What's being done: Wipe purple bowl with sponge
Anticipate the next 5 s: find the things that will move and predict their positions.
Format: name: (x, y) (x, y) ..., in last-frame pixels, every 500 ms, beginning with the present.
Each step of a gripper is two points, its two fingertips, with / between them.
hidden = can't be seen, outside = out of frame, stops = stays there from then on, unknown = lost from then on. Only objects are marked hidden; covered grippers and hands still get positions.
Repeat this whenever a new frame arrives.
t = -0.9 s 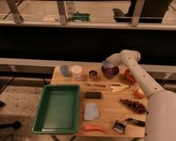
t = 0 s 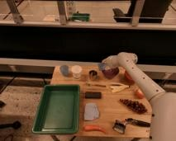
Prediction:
blue sponge: (103, 67) (107, 69) (109, 70) (110, 67) (109, 66) (106, 66) (107, 69) (109, 70) (111, 69) (109, 67) (107, 66)
robot's right gripper: (103, 63)/(103, 63) (108, 66)/(108, 65) (110, 68)/(109, 67) (111, 64)/(110, 63) (110, 62)/(109, 61) (106, 63)/(106, 62) (107, 65)/(106, 64) (110, 68)/(110, 67) (111, 67)/(111, 66) (109, 63)/(109, 62) (106, 63)/(106, 62)

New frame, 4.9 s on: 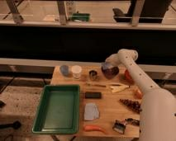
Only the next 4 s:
blue sponge: (106, 66) (107, 68) (108, 70) (111, 70) (109, 66) (109, 67) (109, 67) (108, 68) (109, 70)
robot's right gripper: (107, 63)/(106, 62) (105, 64)/(105, 63) (110, 67)/(109, 66) (112, 67)/(112, 66) (109, 63)/(109, 62) (110, 66)/(108, 63) (112, 70)/(107, 58) (111, 71)/(106, 56) (111, 71)/(106, 56)

